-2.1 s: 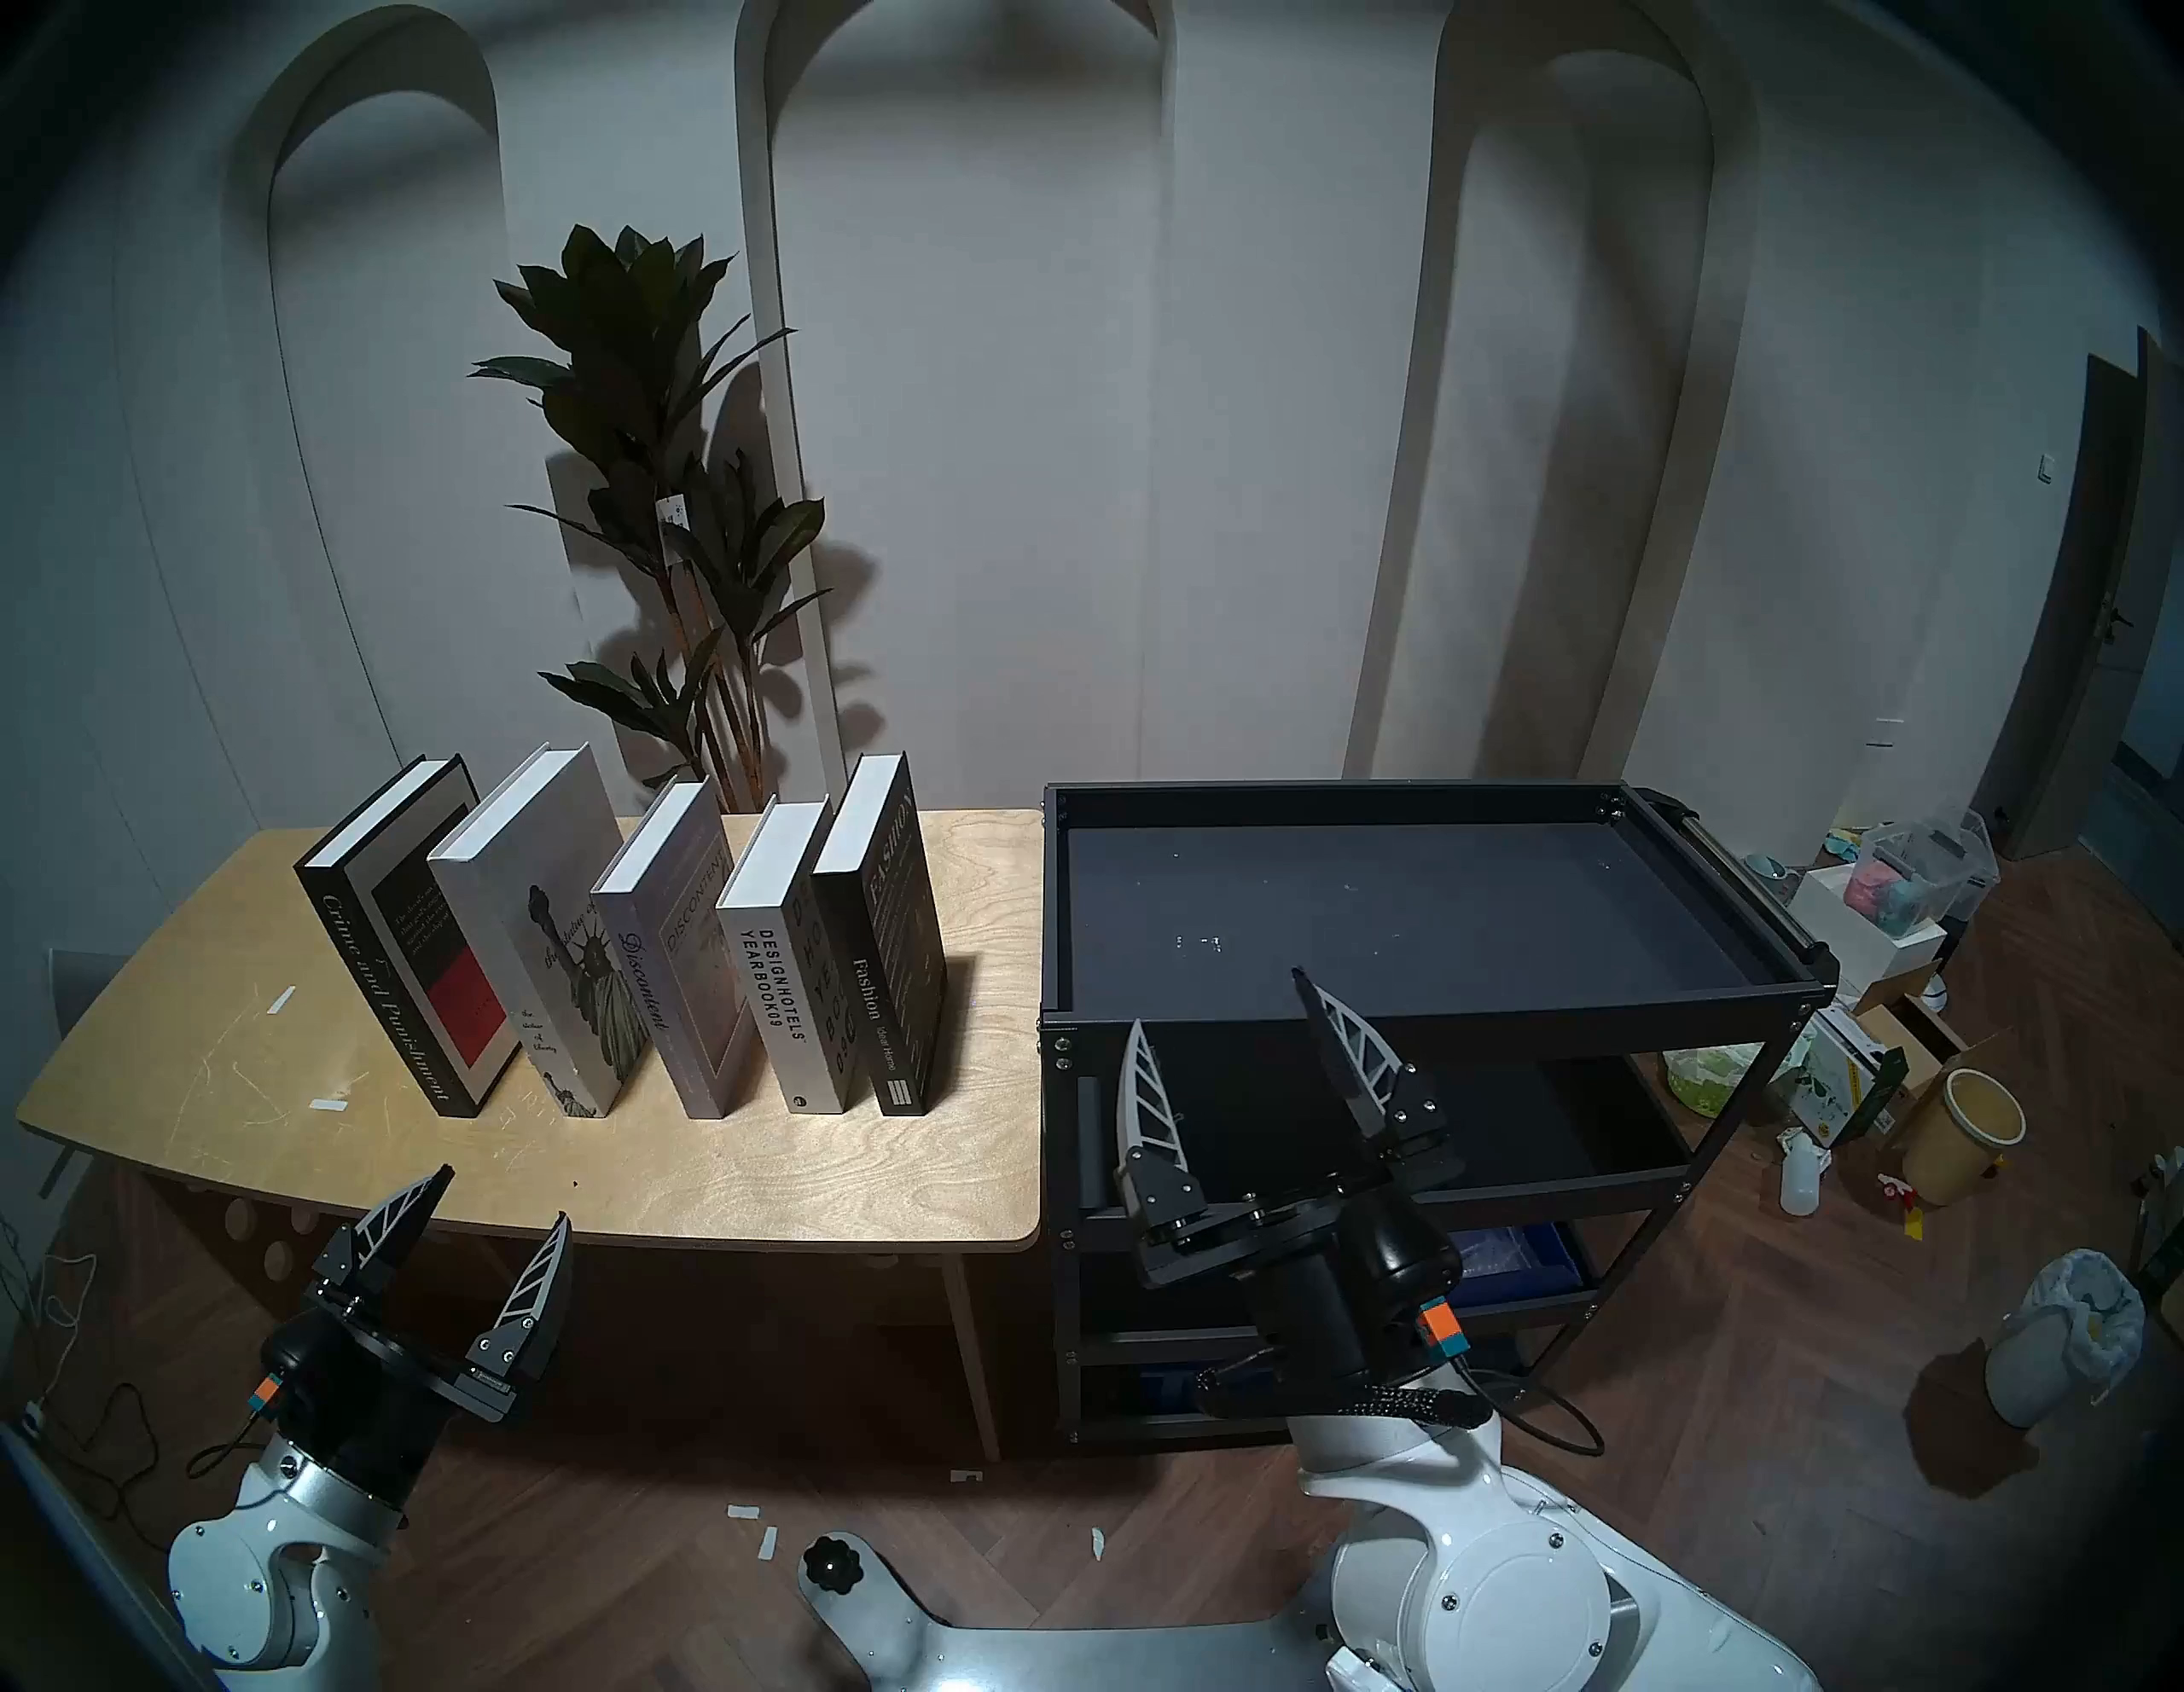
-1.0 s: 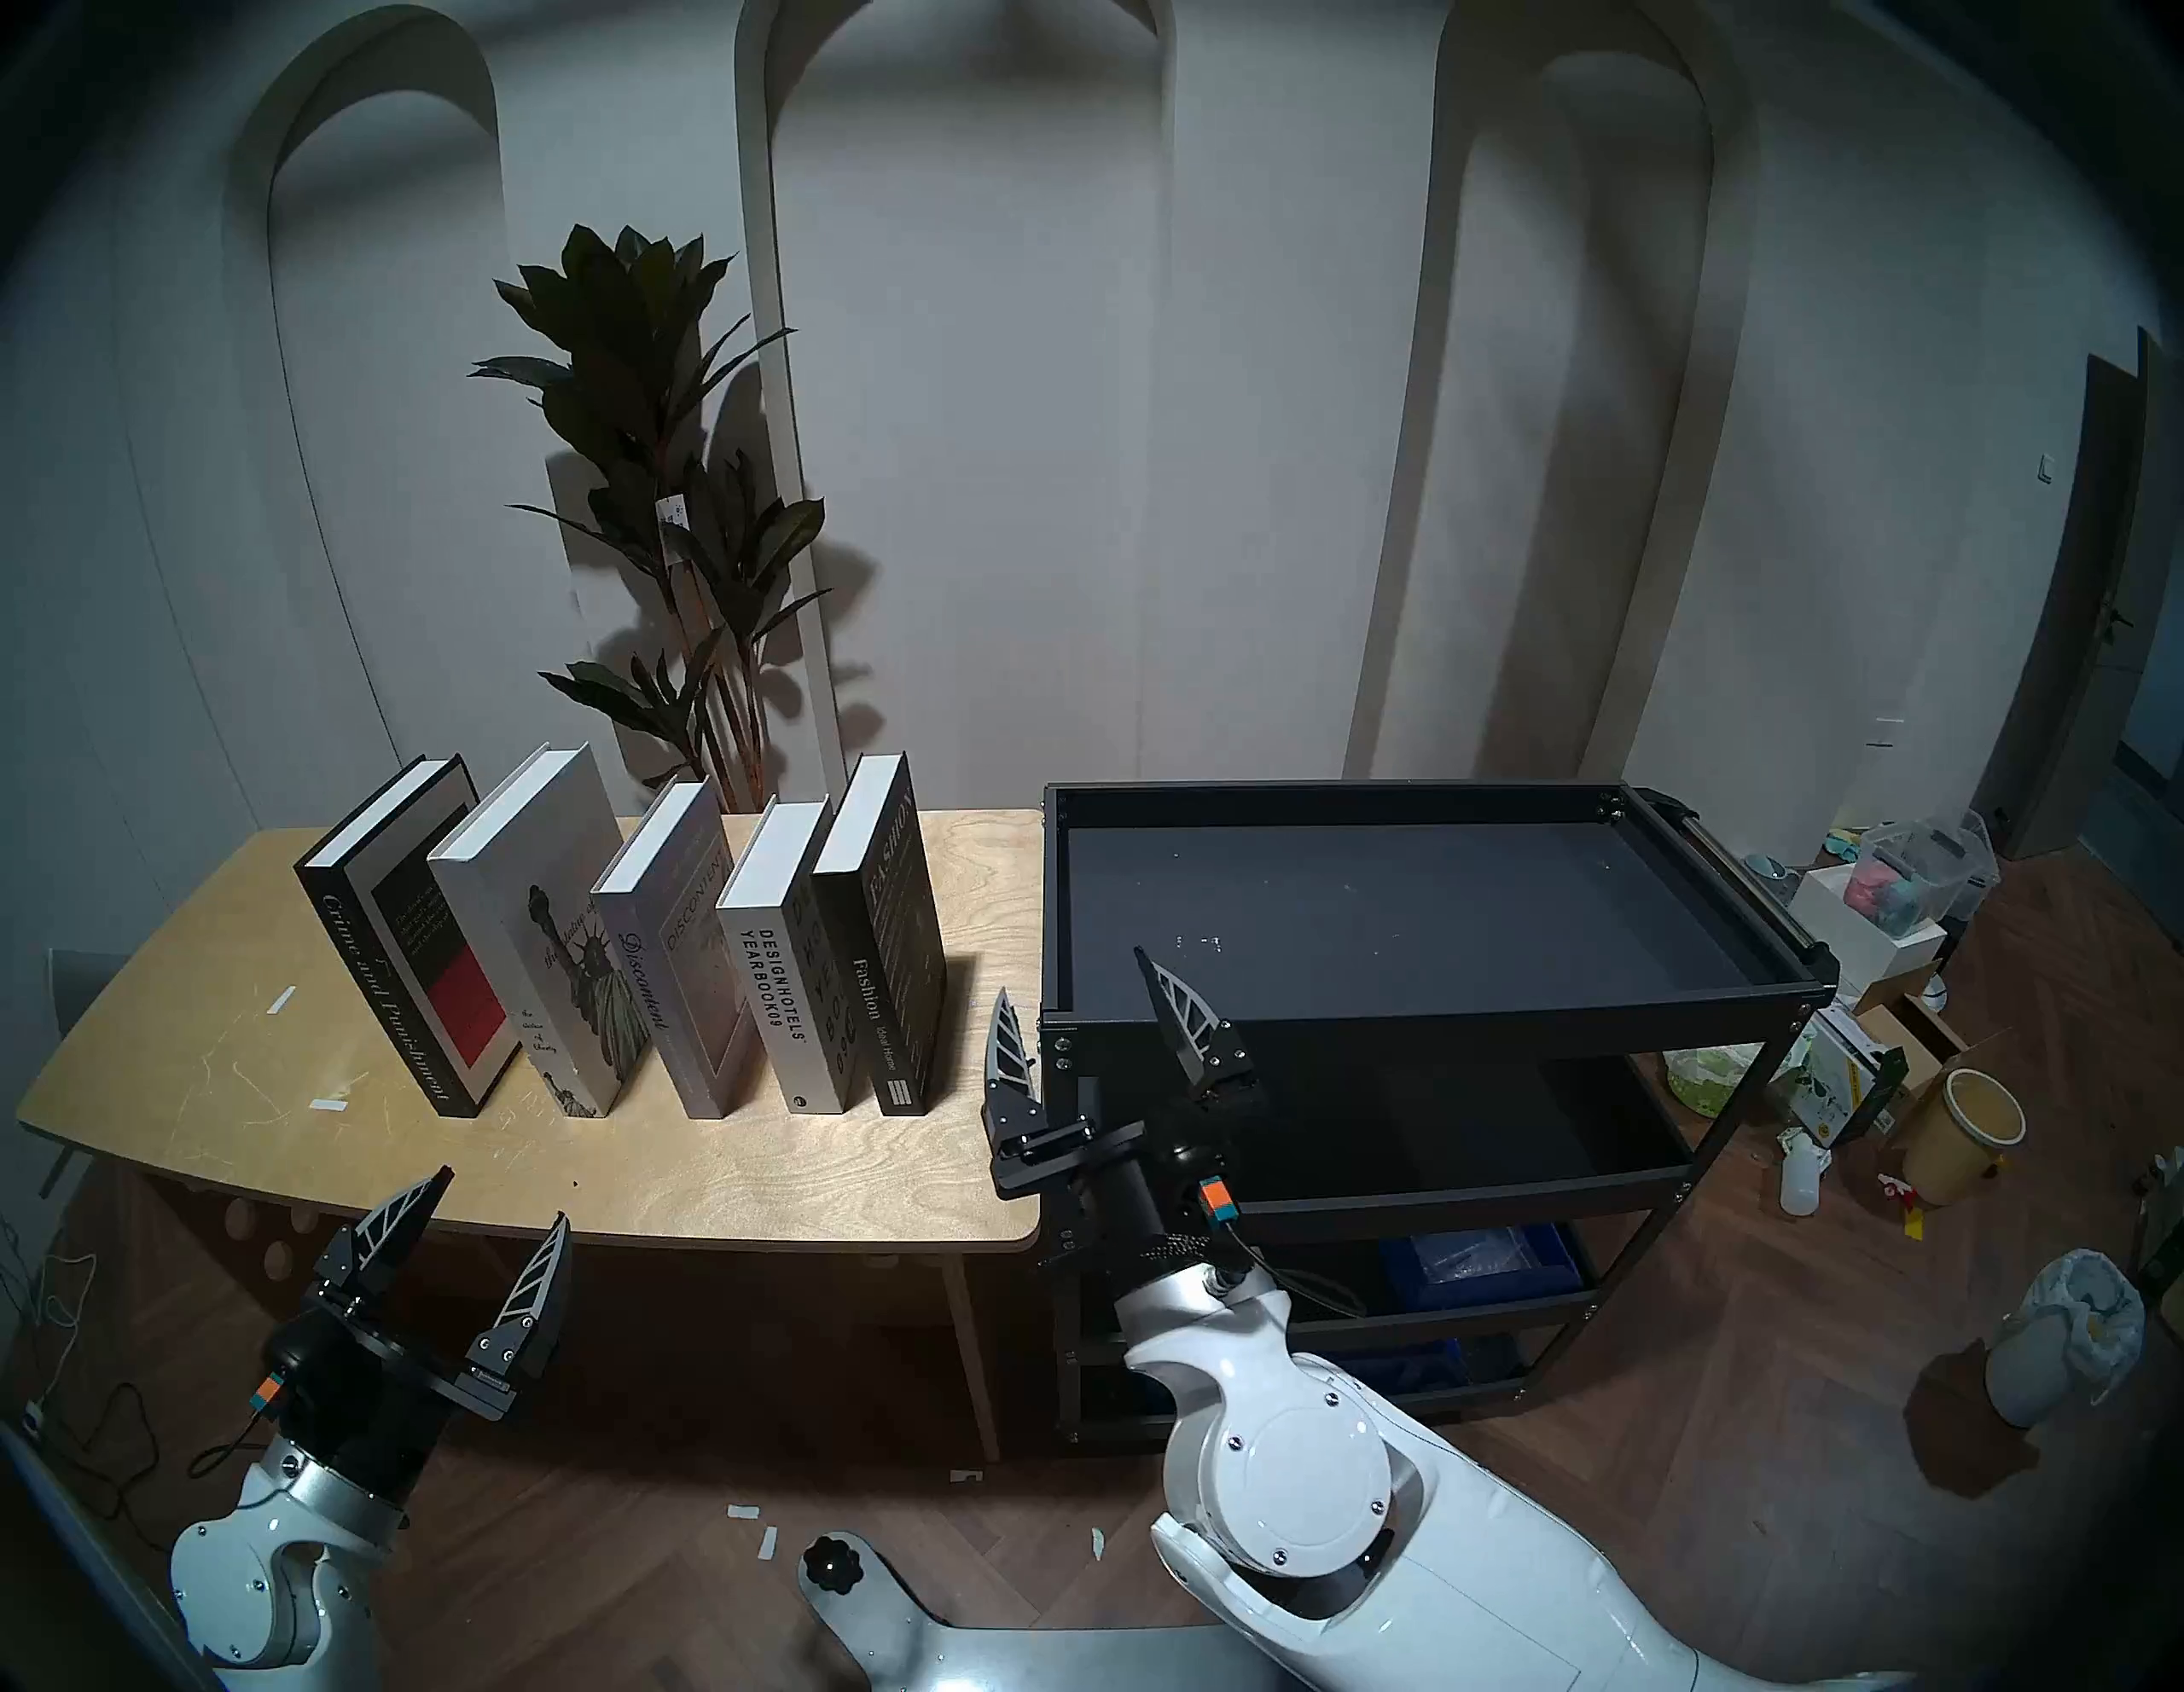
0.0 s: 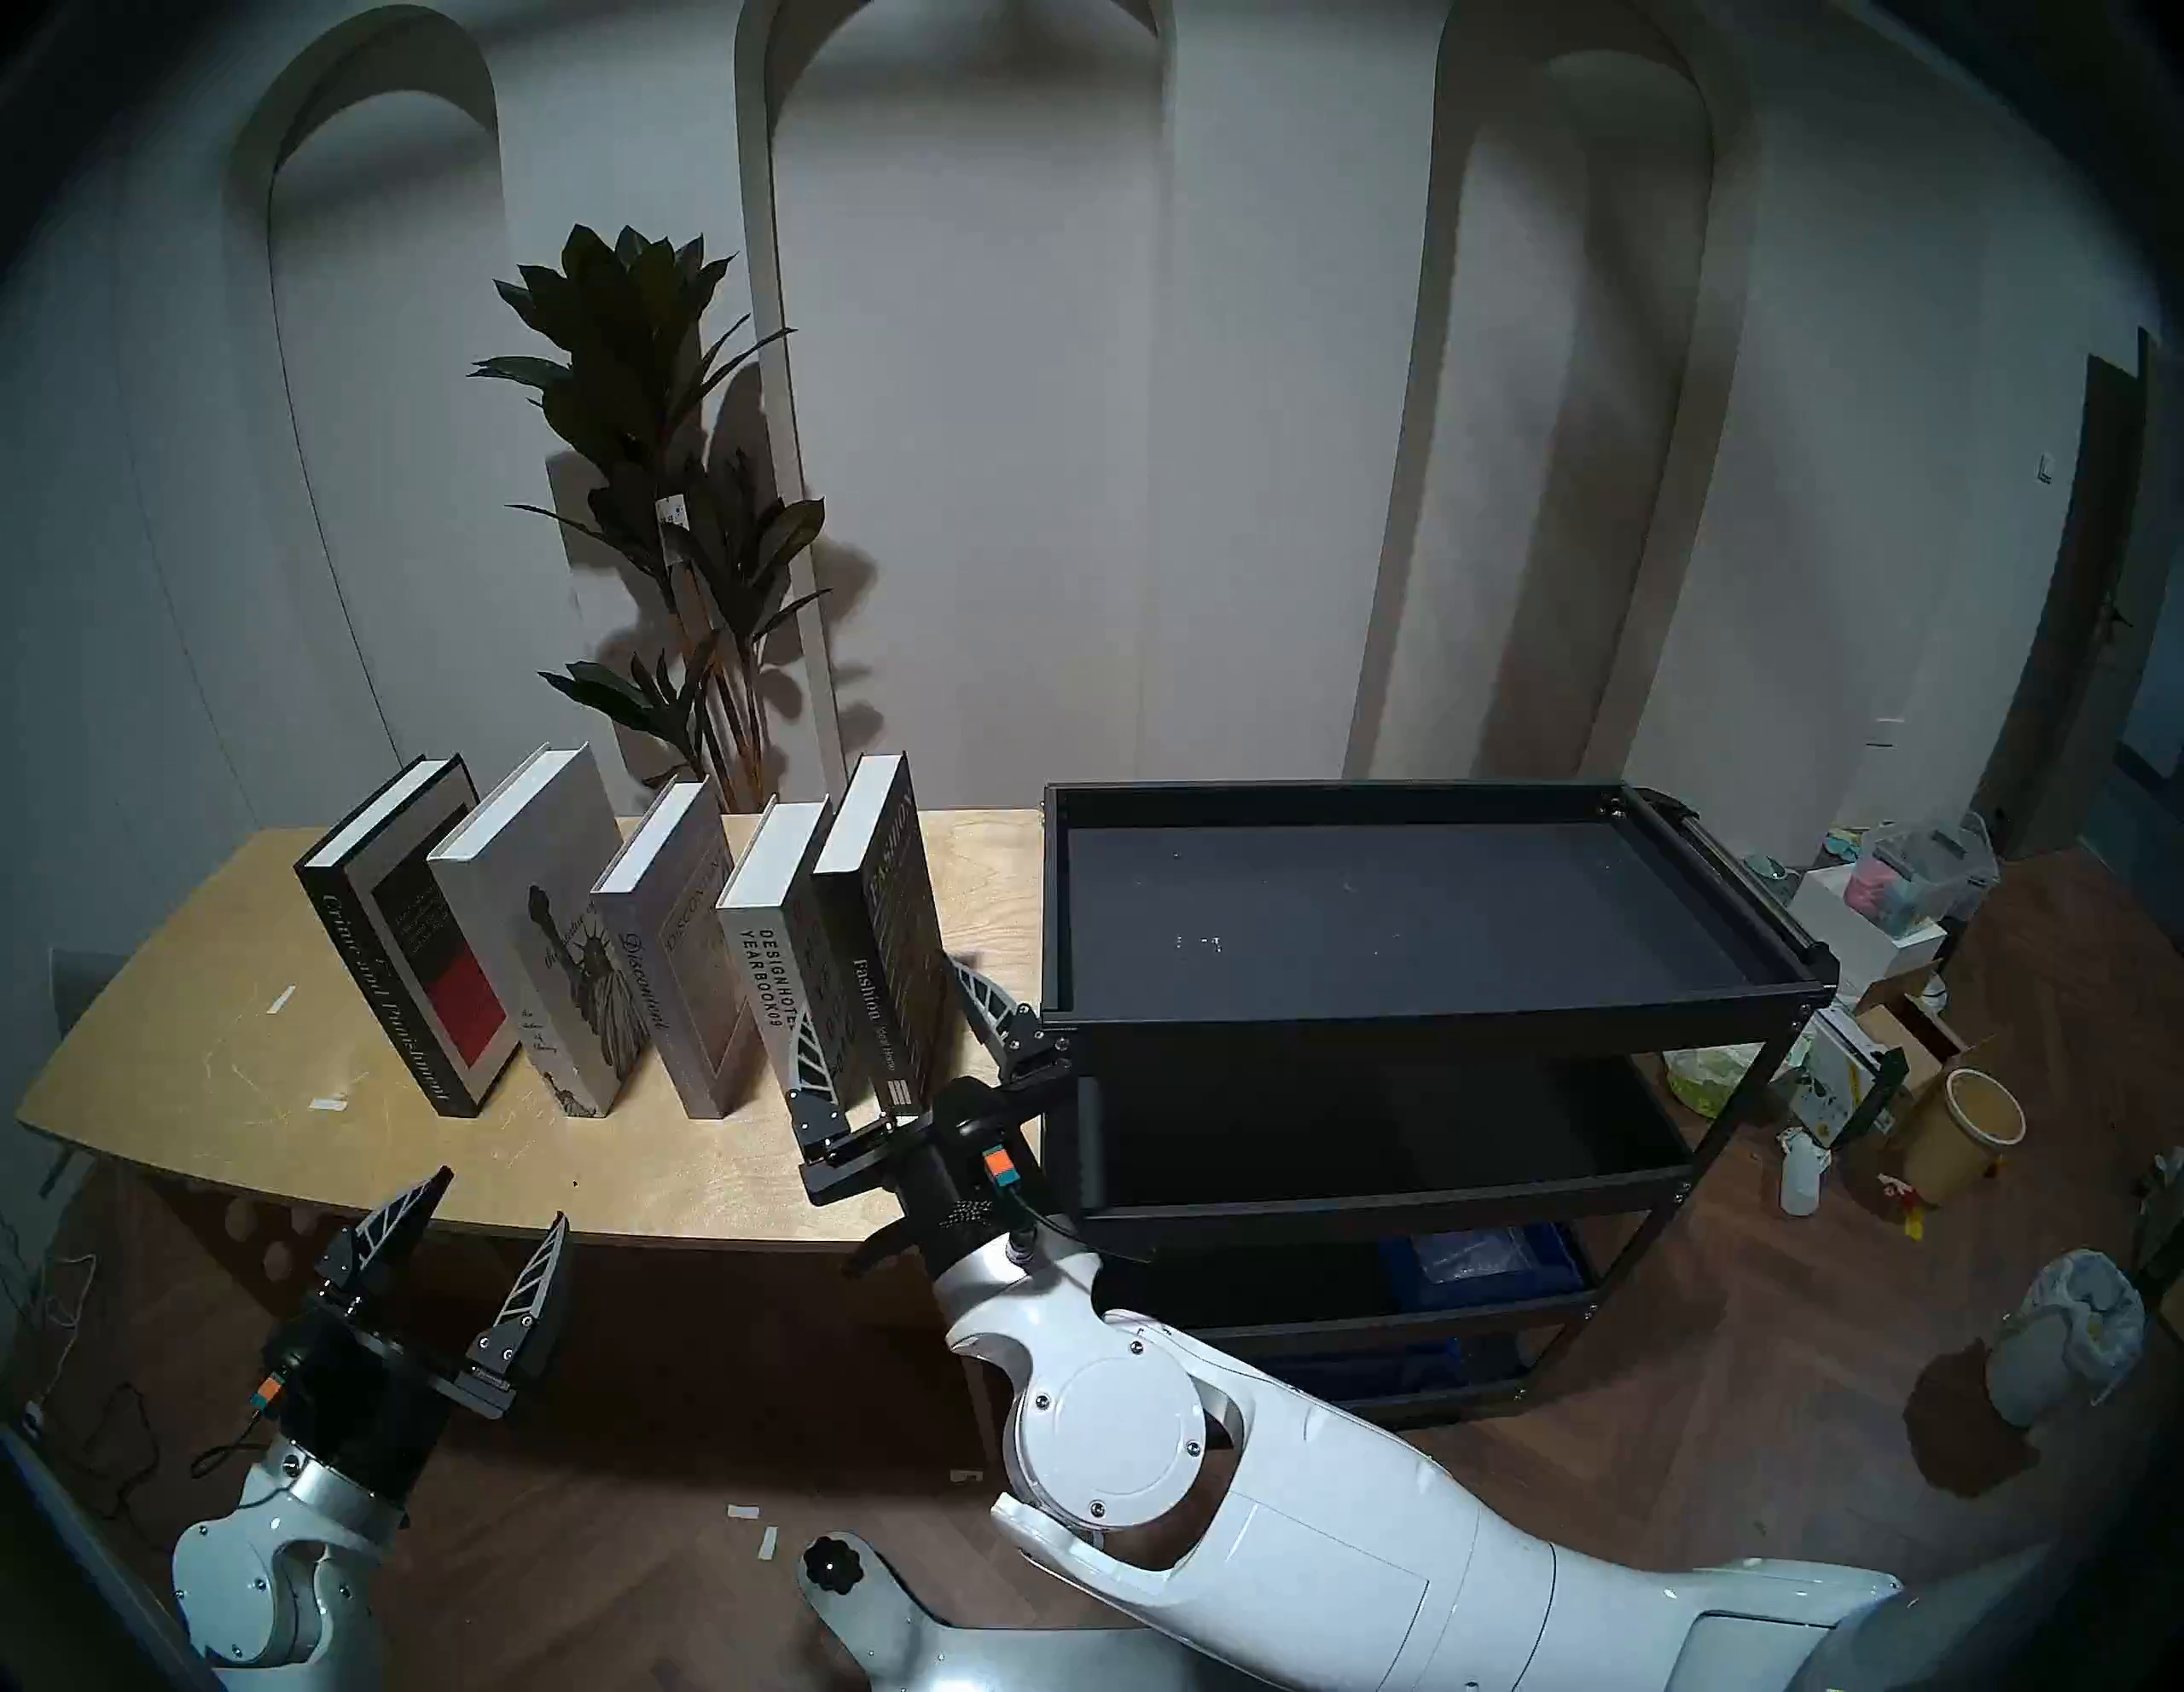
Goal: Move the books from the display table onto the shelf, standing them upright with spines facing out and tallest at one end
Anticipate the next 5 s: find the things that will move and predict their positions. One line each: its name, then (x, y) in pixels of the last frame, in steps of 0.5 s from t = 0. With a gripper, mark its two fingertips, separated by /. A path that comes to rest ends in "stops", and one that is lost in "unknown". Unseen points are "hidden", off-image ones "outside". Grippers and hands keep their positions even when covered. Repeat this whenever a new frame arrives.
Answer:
robot's right gripper: (928, 968)/(800, 1012) (898, 1012)/(776, 1057) (846, 1019)/(718, 1066) (856, 1010)/(724, 1046) (835, 1020)/(705, 1050) (814, 1018)/(685, 1036) (805, 1016)/(678, 1021) (795, 1017)/(670, 1015) (783, 1017)/(663, 1024) (804, 1010)/(689, 1012) (823, 979)/(709, 976)

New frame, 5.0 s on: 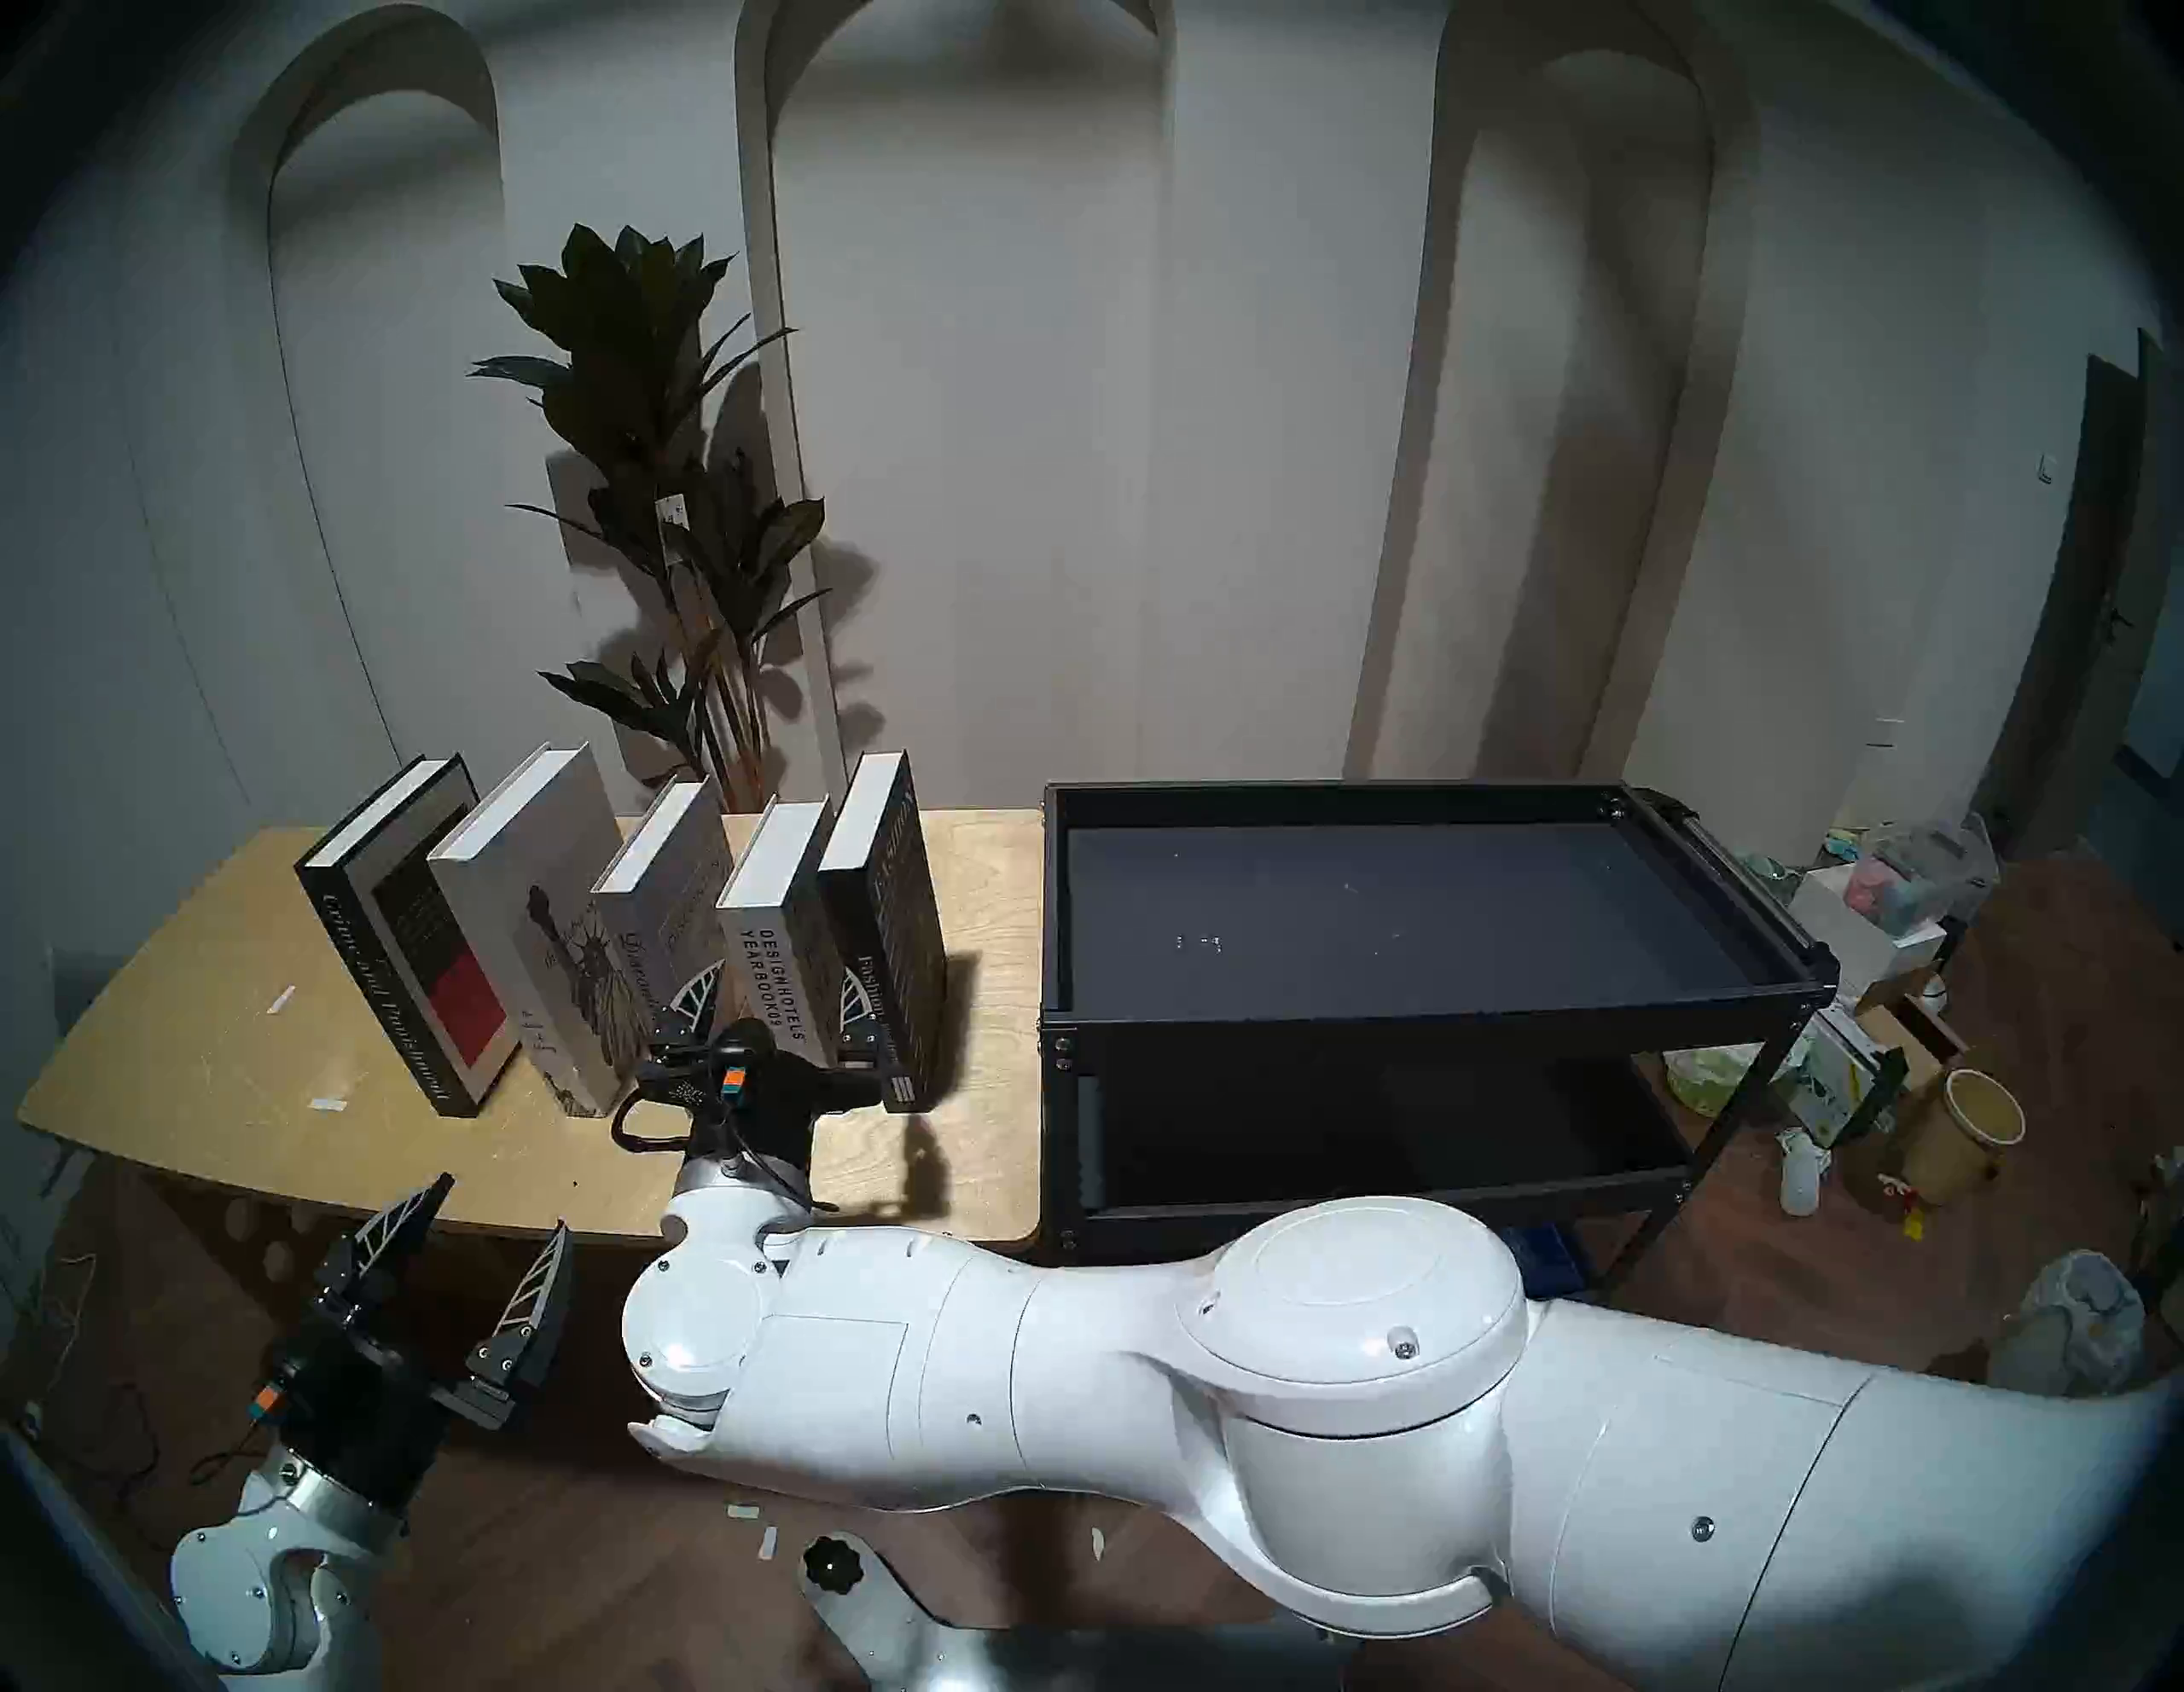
white book with black lettering: (795, 952) (795, 952) (795, 948) (795, 948) (794, 948) (790, 948) (777, 948) (755, 942) (729, 897) (704, 798) (697, 644)
robot's right gripper: (823, 979)/(709, 976) (829, 971)/(715, 964) (839, 969)/(727, 964) (815, 966)/(703, 970) (799, 948)/(687, 957) (796, 930)/(686, 942) (751, 933)/(710, 939) (722, 923)/(683, 929) (698, 872)/(657, 878) (673, 768)/(629, 772) (645, 623)/(596, 625)

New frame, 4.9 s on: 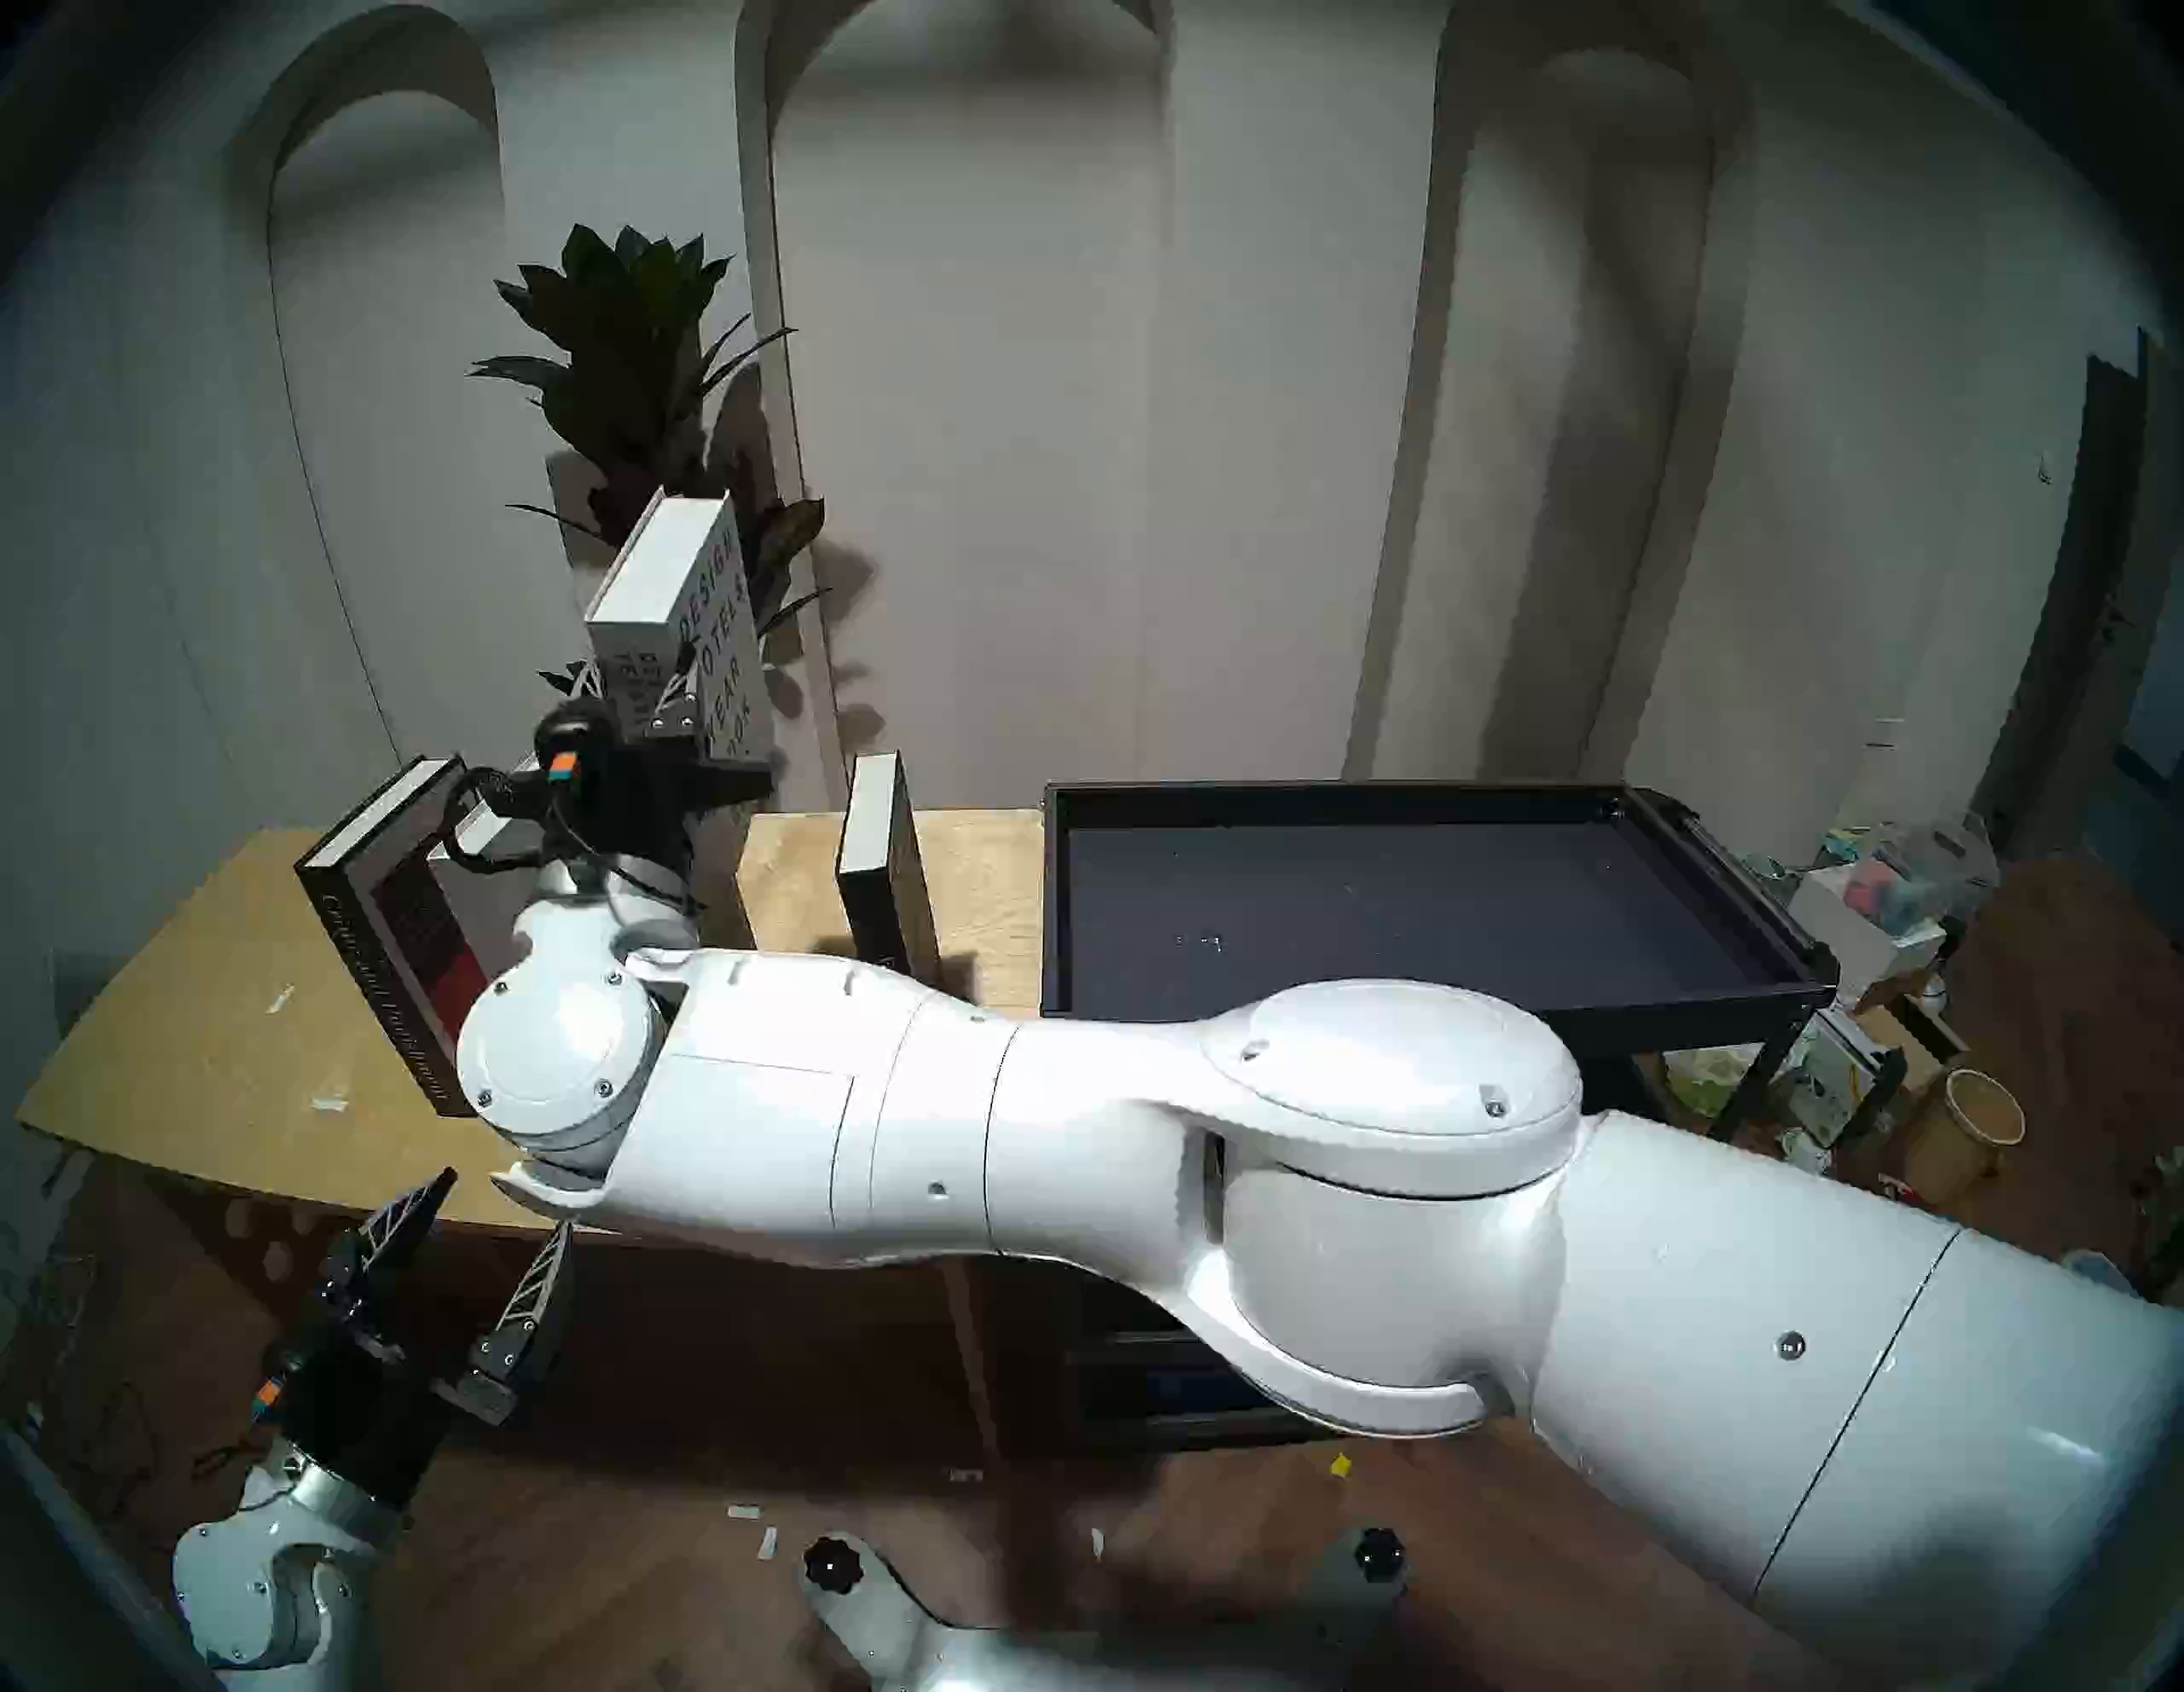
white book with black lettering: (682, 675) (754, 520) (825, 365) (1068, 375) (1287, 484) (1450, 559) (1583, 615) (1670, 628) (1648, 587) (1566, 569) (1590, 583)
robot's right gripper: (650, 654)/(603, 657) (657, 458)/(604, 455) (756, 304)/(699, 296) (1045, 351)/(999, 343) (1253, 460)/(1215, 453) (1422, 537)/(1385, 530) (1558, 589)/(1522, 580) (1681, 618)/(1646, 607) (1605, 537)/(1569, 525) (1567, 526)/(1531, 519) (1613, 537)/(1577, 536)

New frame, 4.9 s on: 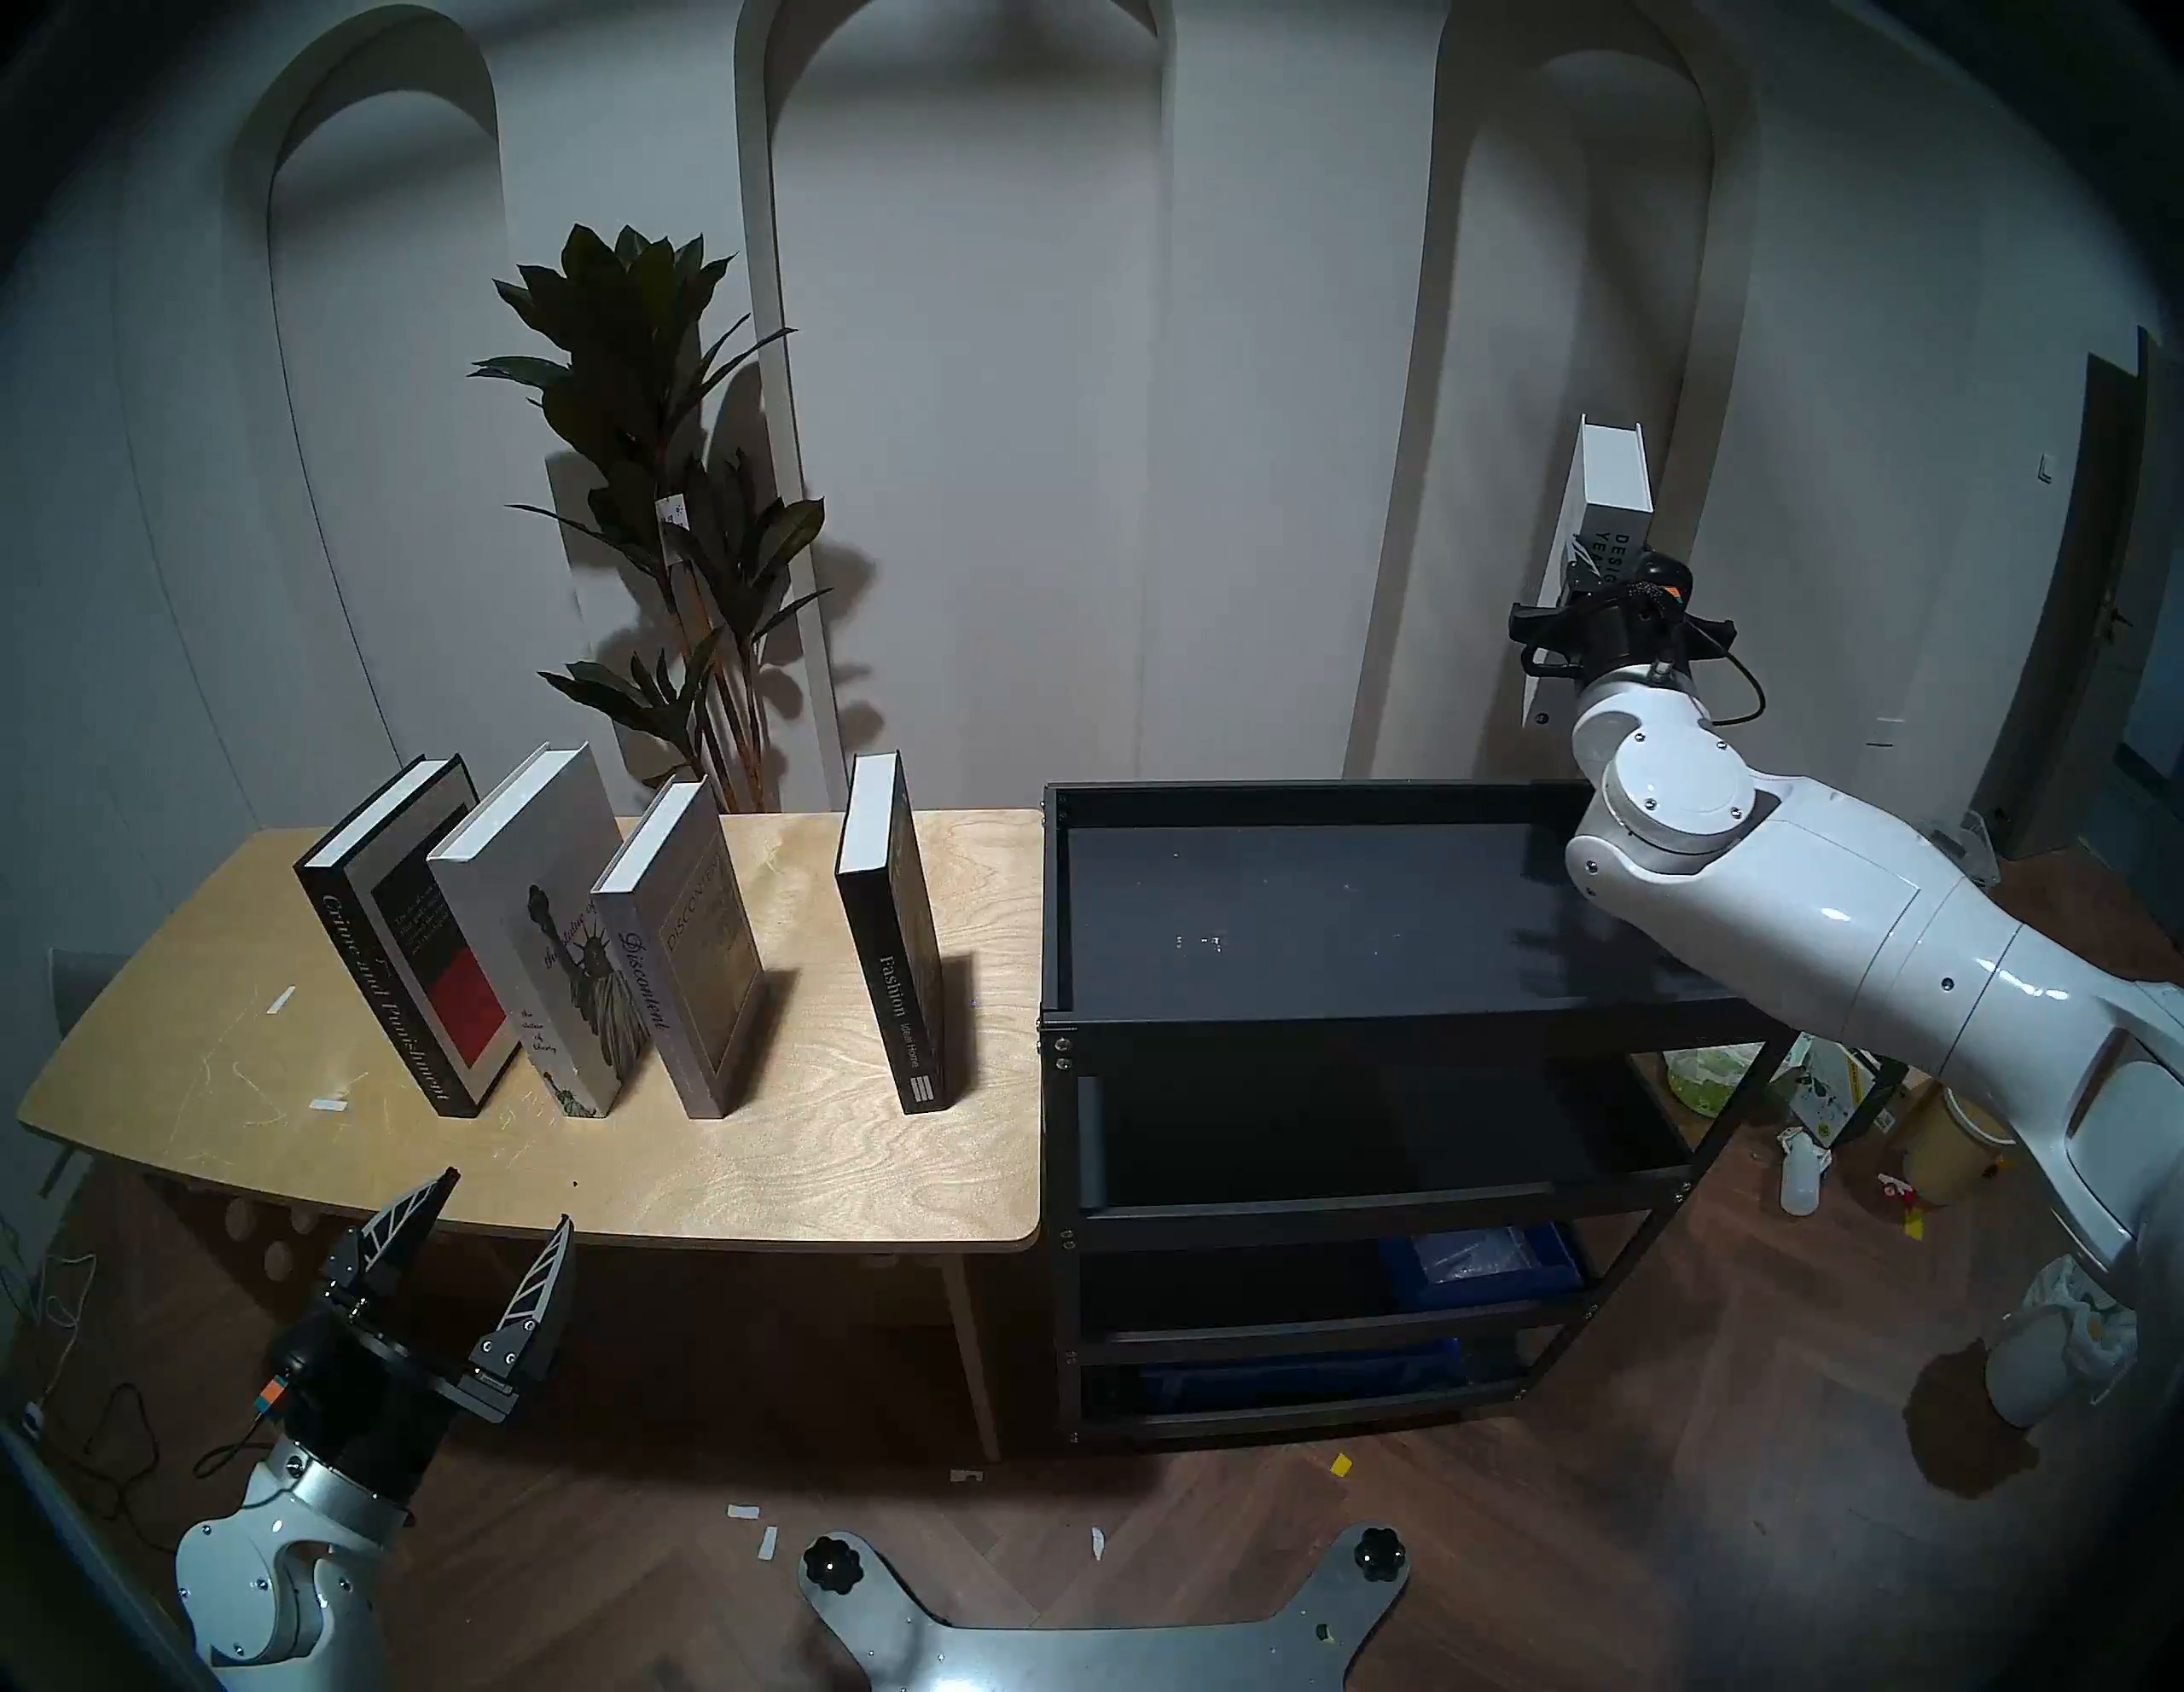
white book with black lettering: (1594, 580) (1577, 597) (1539, 621) (1569, 638) (1615, 671) (1697, 751) (1727, 810) (1710, 817) (1693, 825) (1678, 836) (1744, 850)
robot's right gripper: (1604, 535)/(1568, 533) (1594, 548)/(1559, 553) (1564, 570)/(1531, 582) (1614, 577)/(1582, 591) (1656, 608)/(1624, 621) (1731, 723)/(1699, 732) (1778, 767)/(1747, 774) (1782, 758)/(1755, 757) (1760, 779)/(1736, 780) (1724, 766)/(1703, 771) (1812, 819)/(1793, 825)

